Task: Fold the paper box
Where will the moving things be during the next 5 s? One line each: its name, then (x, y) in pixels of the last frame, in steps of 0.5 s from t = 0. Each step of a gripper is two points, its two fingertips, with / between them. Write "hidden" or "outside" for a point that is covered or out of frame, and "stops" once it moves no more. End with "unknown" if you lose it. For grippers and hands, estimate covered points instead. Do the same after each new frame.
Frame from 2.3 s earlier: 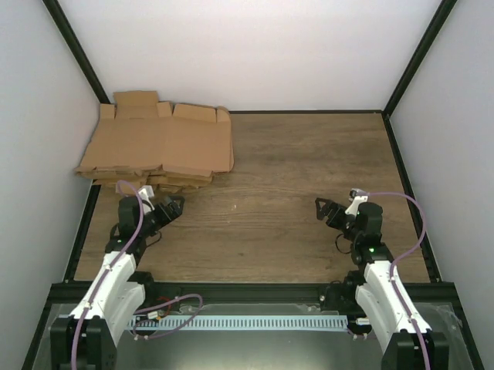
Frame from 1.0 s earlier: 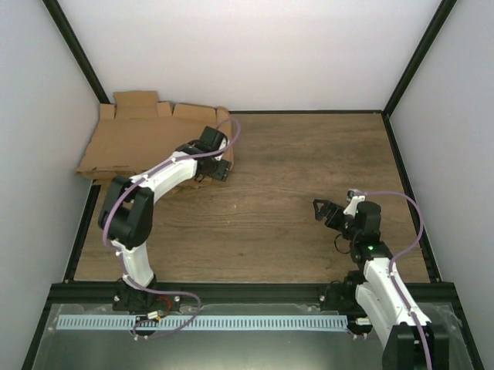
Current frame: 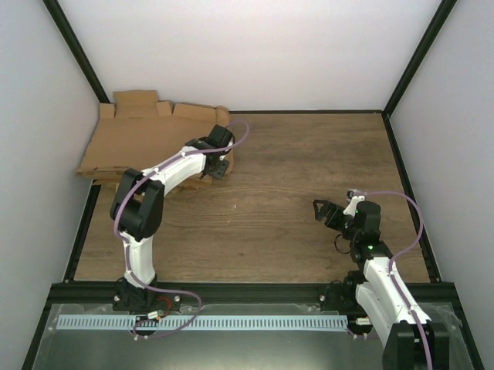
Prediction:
robot's left gripper: (209, 165)/(215, 169) (215, 170)/(215, 170) (208, 138)/(210, 139) (212, 147)/(229, 166) (217, 158)/(224, 170) (217, 161)/(223, 173) (217, 161)/(220, 168) (218, 163)/(221, 169) (219, 167)/(219, 168) (213, 154)/(213, 154) (207, 123)/(207, 123)

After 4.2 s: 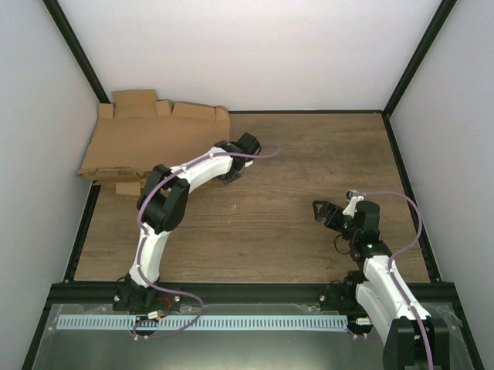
robot's left gripper: (218, 167)/(218, 167) (206, 135)/(206, 135) (196, 109)/(209, 117) (209, 149)/(221, 167) (217, 152)/(224, 171) (216, 156)/(220, 173) (216, 154)/(220, 171) (214, 153)/(218, 169) stops

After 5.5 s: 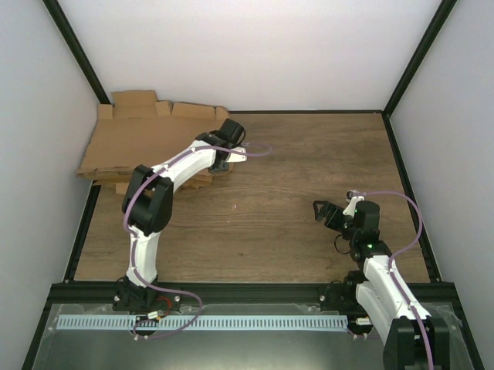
flat brown cardboard box blank: (160, 137) (160, 137) (160, 137) (160, 137) (160, 137) (160, 137) (160, 136) (157, 130) (144, 116) (195, 126) (298, 164)
robot's left gripper: (212, 148)/(215, 164) (213, 148)/(215, 162) (213, 151)/(215, 164) (214, 156)/(216, 166) (214, 158)/(216, 167) (214, 168)/(215, 175) (216, 169)/(216, 169) (209, 139)/(209, 139) (173, 67)/(173, 67) (214, 69)/(214, 69) (276, 174)/(276, 174)
robot's right gripper: (314, 202)/(334, 211) (314, 202)/(334, 211) (314, 202)/(334, 211) (314, 202)/(334, 211) (314, 202)/(334, 211) (314, 202)/(334, 211) (314, 202)/(334, 211) (314, 202)/(334, 211) (314, 202)/(334, 211) (315, 202)/(334, 211) (328, 197)/(347, 214)

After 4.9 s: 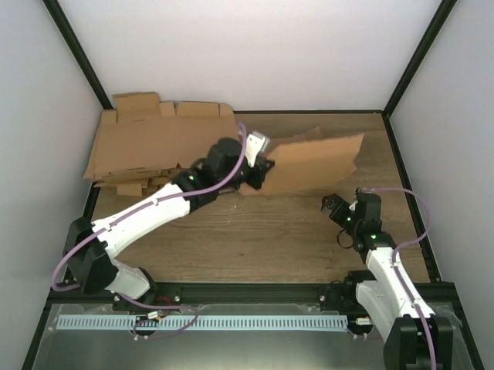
flat brown cardboard box blank: (298, 163) (300, 170) (309, 202) (309, 203) (309, 203) (294, 200) (276, 195) (269, 199) (266, 203) (266, 207) (268, 217)
robot's left gripper: (273, 162)/(273, 162) (268, 179)/(288, 190) (210, 137)/(234, 134) (224, 169)/(240, 165) (237, 167)/(242, 166) (227, 162)/(227, 162) (206, 174)/(206, 174) (203, 178)/(203, 178) (201, 185)/(201, 185) (198, 185)/(202, 186) (183, 166)/(207, 174)
robot's right gripper: (324, 198)/(343, 213) (352, 184)/(368, 208) (360, 161)/(378, 187) (334, 199)/(353, 223) (331, 199)/(348, 222) (325, 195)/(344, 215) (311, 188)/(331, 199) (310, 167)/(331, 173) (311, 156)/(332, 159) (314, 154)/(319, 154) (315, 158)/(323, 157)

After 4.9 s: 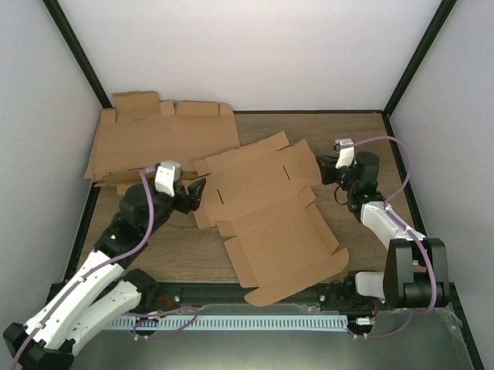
flat brown cardboard box blank: (268, 217) (268, 217) (268, 217) (268, 215) (263, 211) (257, 207) (257, 208) (261, 210) (262, 214) (259, 220) (258, 220)
robot's left gripper: (184, 172)/(206, 180) (203, 141)/(228, 150) (215, 132)/(236, 140) (218, 127)/(237, 132) (212, 131)/(227, 132) (221, 131)/(232, 132) (232, 143)/(241, 146) (241, 146)/(241, 146) (241, 149)/(241, 149) (241, 163)/(241, 164) (239, 166)/(239, 166)
robot's right gripper: (317, 158)/(320, 157) (311, 150)/(322, 150) (307, 158)/(317, 159) (307, 160)/(309, 161) (303, 156)/(303, 156) (299, 149)/(299, 149) (299, 148)/(299, 148) (297, 150)/(297, 150) (292, 155)/(293, 154) (292, 168)/(298, 166) (293, 186)/(305, 183)

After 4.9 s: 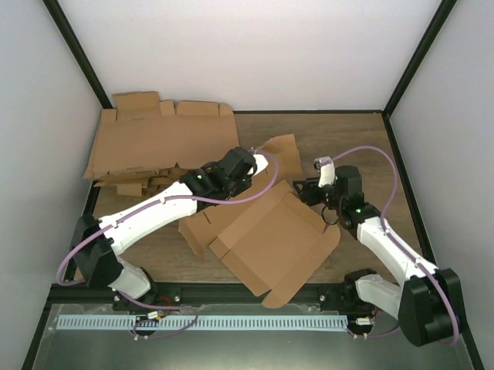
flat brown cardboard box blank: (259, 220) (256, 220) (253, 224) (252, 220) (258, 228) (259, 230) (259, 230) (259, 230) (259, 230) (259, 232) (259, 234)
robot's left gripper: (239, 166)/(239, 166) (237, 165)/(237, 165) (232, 170)/(232, 170) (228, 172)/(228, 172) (240, 183)/(240, 183) (242, 185)/(242, 185) (241, 184)/(241, 184) (242, 184)/(242, 184) (241, 185)/(241, 185) (238, 183)/(238, 183) (235, 179)/(235, 179)
robot's right gripper: (293, 183)/(306, 181) (288, 210)/(297, 210) (294, 213)/(298, 215) (296, 205)/(299, 207) (294, 205)/(298, 207) (292, 199)/(299, 201) (286, 169)/(301, 167) (281, 150)/(291, 145) (279, 159)/(285, 156) (280, 162)/(280, 162) (280, 158)/(280, 158)

